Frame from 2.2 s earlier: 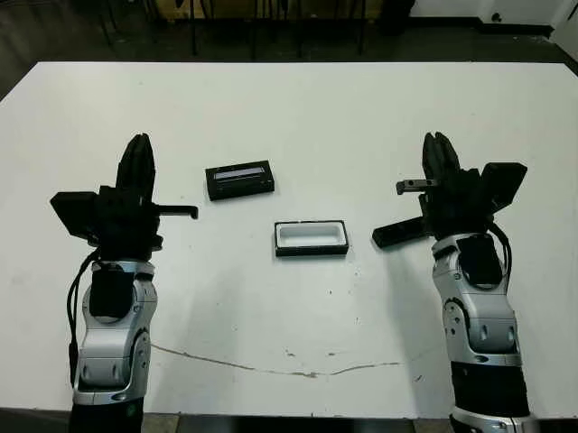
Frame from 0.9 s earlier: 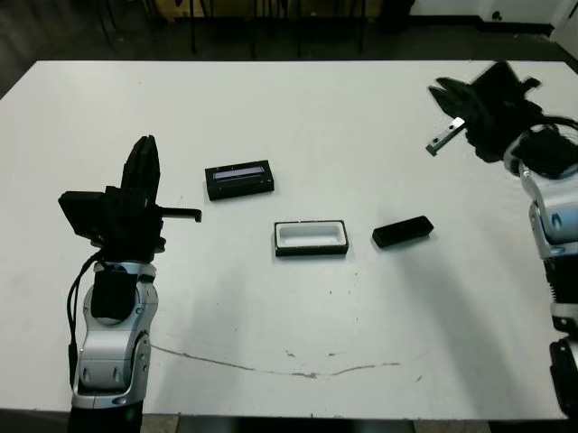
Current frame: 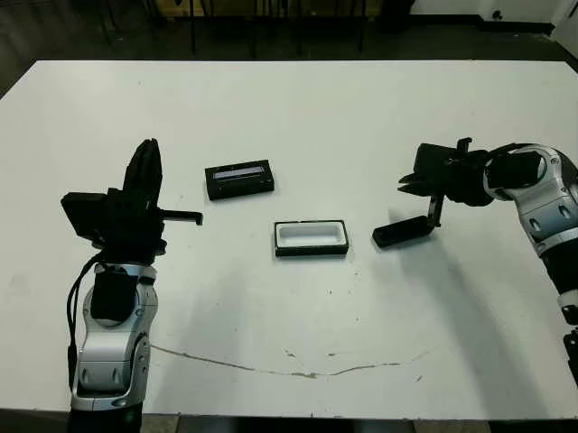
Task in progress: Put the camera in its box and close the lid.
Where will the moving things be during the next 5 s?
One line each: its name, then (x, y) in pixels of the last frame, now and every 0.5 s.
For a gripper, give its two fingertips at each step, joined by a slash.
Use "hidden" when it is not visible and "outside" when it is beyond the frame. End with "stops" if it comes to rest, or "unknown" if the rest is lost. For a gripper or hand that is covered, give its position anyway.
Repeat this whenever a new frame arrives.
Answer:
slim black camera: (403, 232) (404, 233) (404, 234) (405, 240) (405, 246) (405, 253) stops
left gripper: (147, 140)/(154, 139) (148, 140)/(155, 139) (149, 141)/(156, 140) (148, 141)/(155, 140) (147, 142)/(154, 141) (145, 143)/(153, 142) (146, 143)/(153, 142) (149, 145)/(156, 144) (152, 149)/(159, 148) stops
right gripper: (397, 189)/(398, 181) (401, 202)/(401, 194) (404, 215)/(404, 207) (407, 226)/(407, 218) (411, 236)/(410, 229) (413, 246)/(411, 240) (417, 234)/(417, 227) (427, 192)/(432, 184) (430, 184)/(447, 170) (419, 205)/(452, 178) (403, 224)/(451, 183)

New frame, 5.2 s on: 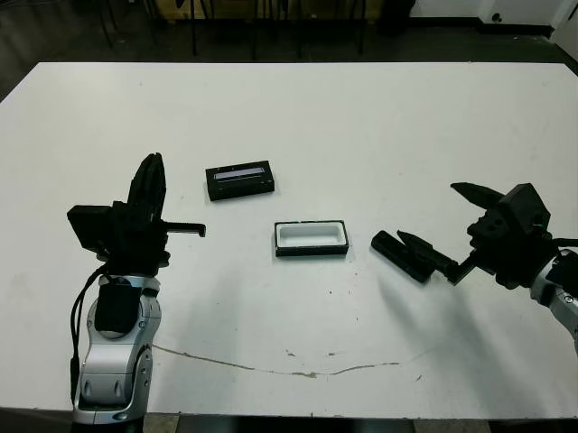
slim black camera: (404, 256) (404, 256) (404, 256) (404, 256) (405, 255) (406, 238) (407, 218) (386, 160) (345, 195) (325, 226) (328, 231)
right gripper: (396, 231)/(451, 185) (387, 247)/(435, 203) (384, 265)/(430, 223) (387, 267)/(433, 229) (392, 260)/(423, 236) (395, 244)/(417, 226) (398, 226)/(413, 210) (379, 174)/(388, 153) (343, 208)/(344, 186) (325, 236)/(322, 214) (325, 241)/(324, 217)

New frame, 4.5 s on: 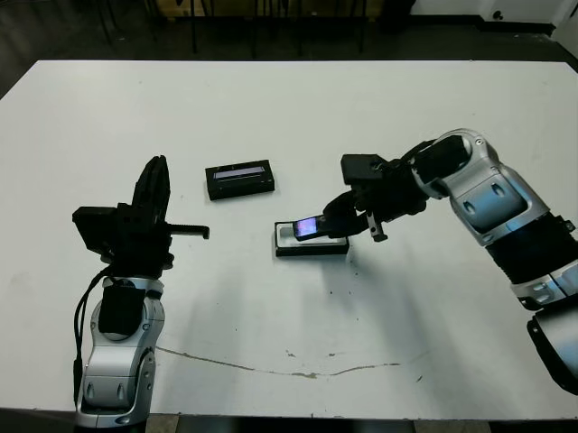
slim black camera: (325, 226) (328, 231) (314, 232) stops
right gripper: (325, 236)/(322, 214) (325, 241)/(324, 217) (314, 242)/(312, 219) (311, 242)/(308, 218) (313, 233)/(318, 195) (340, 183)/(357, 114) (339, 169)/(368, 135) (327, 195)/(335, 185) (328, 220)/(332, 214) (373, 199)/(380, 194) (390, 176)/(397, 171)

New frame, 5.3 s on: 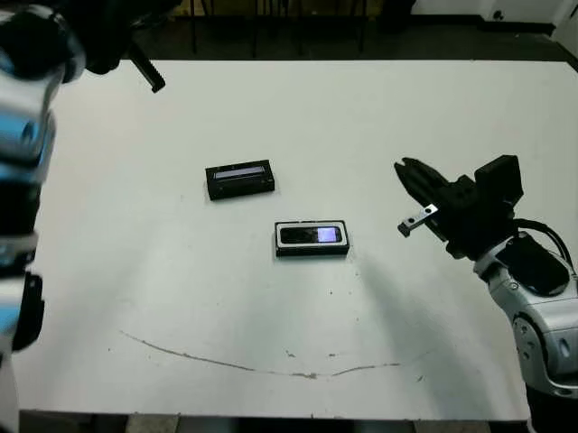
black box lid: (239, 180) (239, 180) (239, 180) (239, 182) (239, 185) (240, 188) (241, 191) (241, 192) (245, 196) (251, 202) (253, 204)
left gripper: outside (186, 110)/(192, 115) (197, 149)/(203, 154) (205, 167)/(210, 172) (209, 173)/(212, 177) (214, 177)/(214, 182) (218, 182)/(216, 188) (218, 183)/(216, 188) (224, 186)/(221, 192) (231, 191)/(229, 197) (194, 159)/(198, 165)
right gripper: (395, 163)/(402, 159) (392, 173)/(399, 168) (394, 186)/(401, 181) (394, 197)/(401, 192) (390, 201)/(398, 195) (386, 203)/(393, 197) (382, 204)/(389, 199) (379, 204)/(386, 199) (377, 204)/(384, 199) (374, 205)/(381, 200) (372, 207)/(380, 202)

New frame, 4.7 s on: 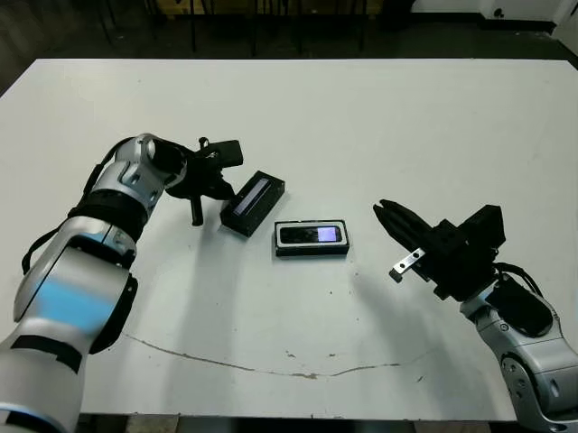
black box lid: (253, 204) (253, 204) (253, 204) (253, 204) (253, 204) (253, 204) (253, 204) (253, 204) (251, 202) (235, 174) (251, 189)
left gripper: (234, 192)/(232, 198) (167, 136)/(175, 143) (182, 156)/(205, 174) (197, 176)/(235, 206) (210, 187)/(263, 222) (210, 187)/(267, 220) (213, 192)/(269, 224) (225, 193)/(271, 220) (229, 195)/(266, 216) (219, 170)/(246, 192) (236, 181)/(249, 208)
right gripper: (373, 206)/(380, 200) (372, 208)/(379, 203) (370, 211)/(377, 205) (368, 213)/(374, 208) (367, 214)/(374, 210) (368, 215)/(374, 211) (367, 217)/(373, 212) (367, 219)/(374, 213) (367, 219)/(374, 214) (368, 220)/(374, 215) (376, 215)/(383, 210)

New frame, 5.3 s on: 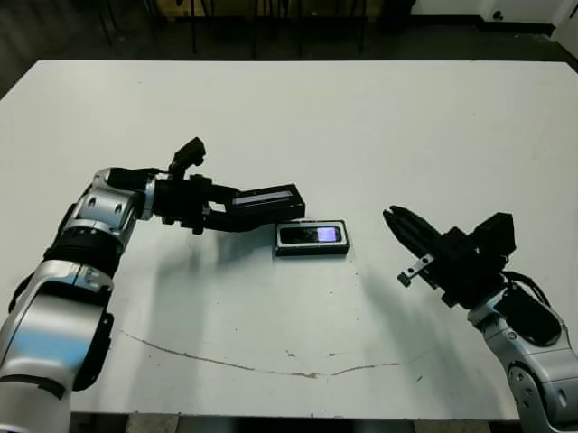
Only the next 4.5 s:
black box lid: (266, 205) (280, 214) (287, 224) (295, 228) (303, 230) (311, 231) (319, 234) (318, 235) (314, 236) (312, 236)
left gripper: (251, 194)/(256, 225) (266, 203)/(270, 235) (275, 215)/(275, 248) (282, 219)/(283, 253) (289, 221)/(291, 255) (296, 222)/(299, 257) (303, 222)/(306, 256) (301, 221)/(304, 257) (297, 217)/(297, 263) (283, 216)/(283, 265)
right gripper: (383, 211)/(390, 207) (383, 212)/(389, 207) (384, 211)/(390, 207) (386, 211)/(392, 206) (388, 211)/(395, 206) (391, 211)/(398, 205) (399, 209)/(407, 204) (398, 208)/(405, 203) (396, 208)/(402, 204) (394, 210)/(400, 205)

